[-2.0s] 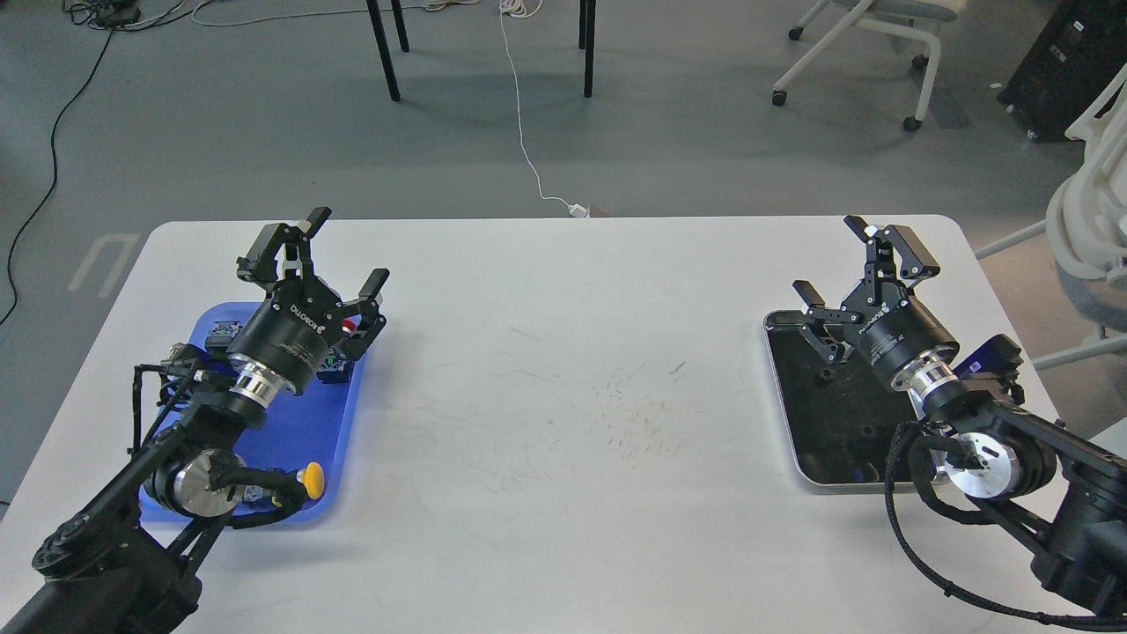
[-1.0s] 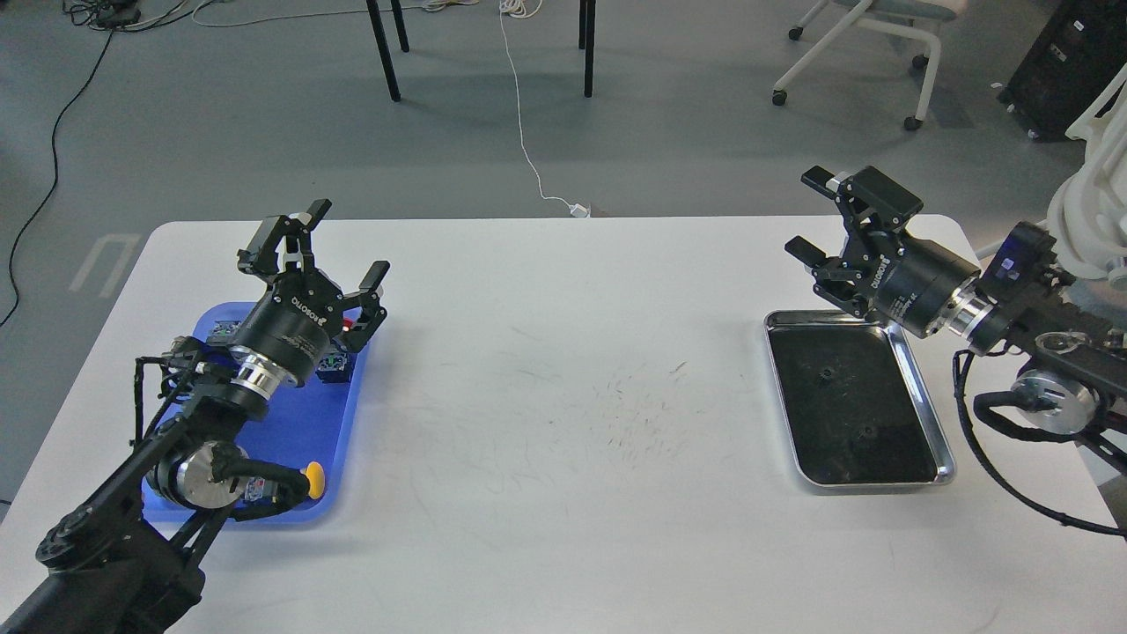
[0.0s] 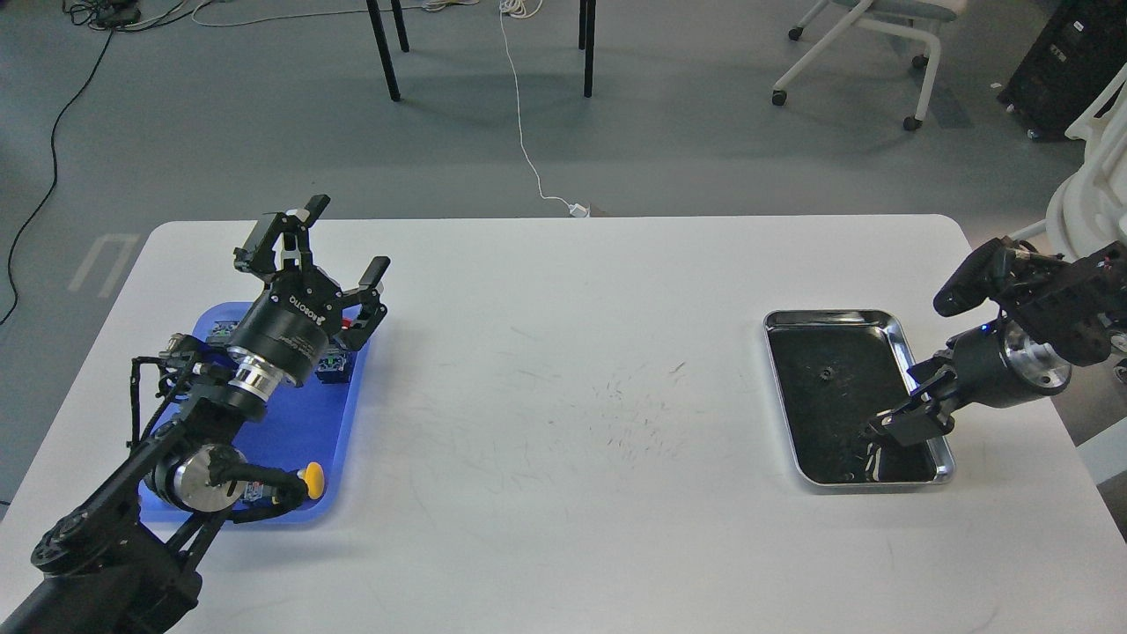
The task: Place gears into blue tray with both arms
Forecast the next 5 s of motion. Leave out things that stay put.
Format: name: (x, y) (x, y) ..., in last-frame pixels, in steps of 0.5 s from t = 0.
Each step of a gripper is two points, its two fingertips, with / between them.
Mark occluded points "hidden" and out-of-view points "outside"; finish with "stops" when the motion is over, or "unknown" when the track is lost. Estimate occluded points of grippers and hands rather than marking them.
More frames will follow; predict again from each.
small black gear: (865, 430) (865, 430) (865, 430) (863, 430) (854, 411) (794, 366) (640, 392) (577, 419) (587, 419) stops
robot's left gripper: (322, 202)/(380, 258) (318, 200)/(377, 255) (316, 204)/(376, 259) (315, 203)/(374, 258) (313, 202)/(372, 257) (310, 198)/(370, 254) (271, 177)/(335, 235) (269, 182)/(332, 239) (271, 185)/(333, 242) (274, 188)/(335, 245) (293, 181)/(347, 239)
robot's right gripper: (881, 424)/(914, 383) (874, 430)/(899, 391) (863, 440)/(883, 407) (865, 447)/(882, 419) (868, 436)/(873, 427) (794, 351)/(800, 342) (629, 386)/(634, 376) (582, 418)/(587, 407) (587, 434)/(599, 408) (563, 405)/(596, 355) (695, 221)/(719, 261)

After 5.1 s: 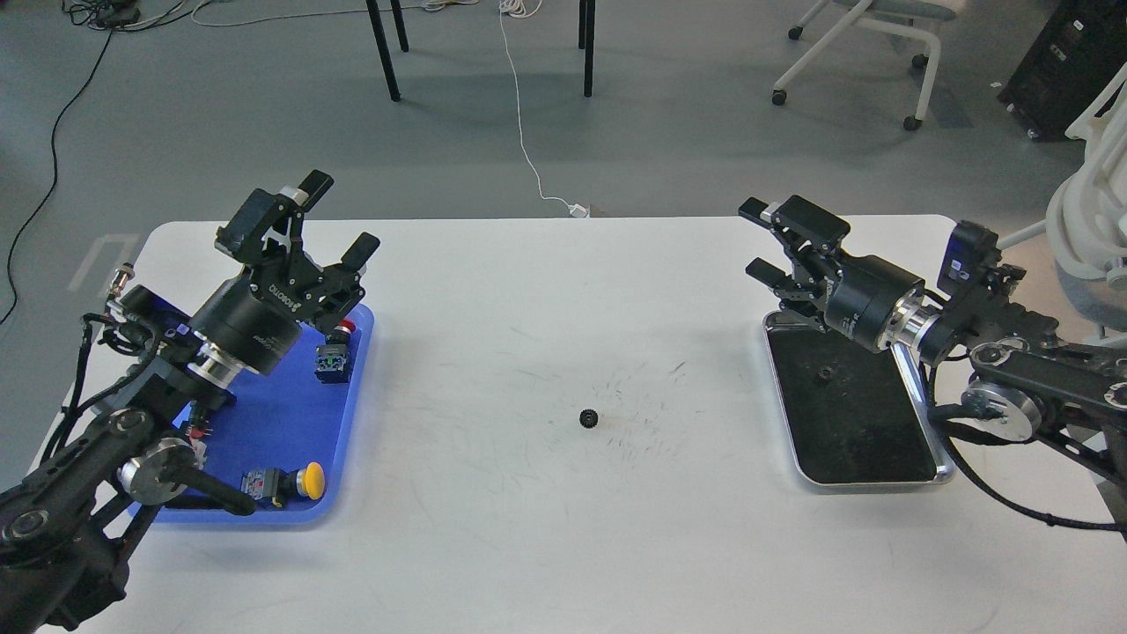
small black gear: (588, 419) hidden hidden hidden (588, 419) (584, 413) (578, 404) (508, 364) (407, 392) (307, 420) (264, 437)
robot's left gripper: (317, 179)/(366, 237) (609, 340)/(569, 323) (647, 441)/(625, 381) (614, 436)/(601, 399) (596, 432)/(583, 399) (593, 431)/(586, 413) (587, 423)/(584, 416) (501, 362)/(497, 354) (283, 392)/(276, 385) (265, 429)/(252, 416) (284, 420)/(244, 383)
robot's right gripper: (734, 209)/(743, 261) (889, 237)/(837, 298) (916, 237)/(860, 296) (917, 241)/(861, 299) (911, 244)/(856, 302) (910, 242)/(855, 301) (908, 245)/(854, 304) (903, 245)/(849, 304) stops

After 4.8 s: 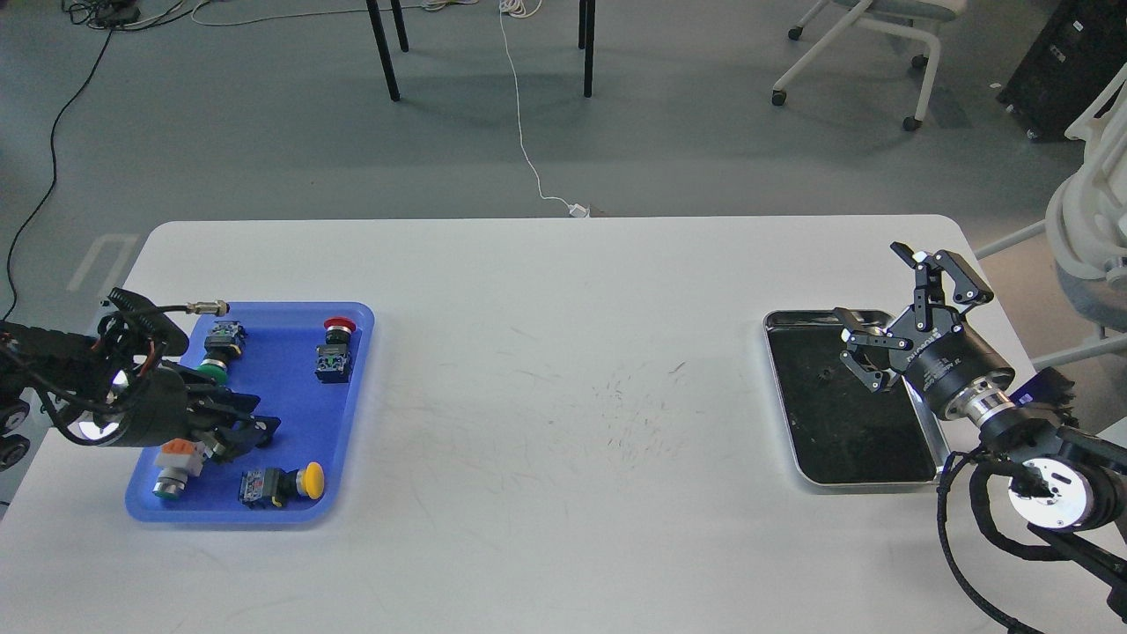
small black gear: (826, 373) (826, 373) (826, 373) (826, 373) (826, 373) (823, 374) (820, 375) (821, 370) (697, 303) (574, 393) (576, 413)
robot's left gripper: (279, 435)/(242, 399) (359, 234)/(319, 241) (302, 153)/(335, 211) (260, 181)/(318, 237) (272, 194)/(327, 251) stops
robot's right gripper: (895, 246)/(841, 305) (885, 238)/(839, 300) (807, 263)/(835, 294) (834, 333)/(884, 304) (826, 380)/(859, 354) (810, 382)/(841, 357) (815, 380)/(828, 369) (817, 374)/(826, 367) (702, 303)/(712, 294) (573, 401)/(580, 388) (573, 420)/(584, 401)

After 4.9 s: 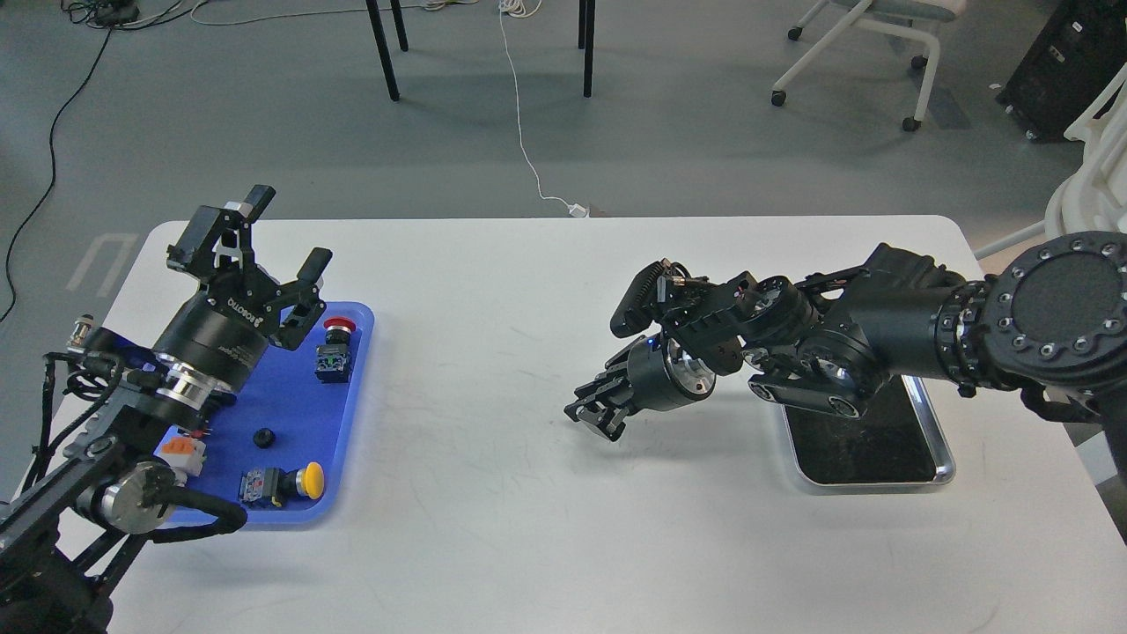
small black gear: (576, 412) (576, 419) (576, 421) (576, 421) hidden (576, 421) (576, 421) (567, 408) (447, 367) (296, 354) (285, 379)
robot's left gripper: (266, 193)/(322, 250) (268, 195)/(324, 251) (271, 151)/(327, 209) (561, 305)/(530, 306) (615, 415)/(592, 360) (594, 450)/(577, 403) (586, 442)/(572, 407) (580, 429)/(577, 422) (487, 342)/(482, 335) (292, 367)/(286, 361) (290, 381)/(281, 374)
robot's right gripper: (573, 416)/(582, 399) (555, 422)/(588, 373) (665, 231)/(693, 265) (905, 237)/(843, 291) (920, 255)/(856, 308) stops

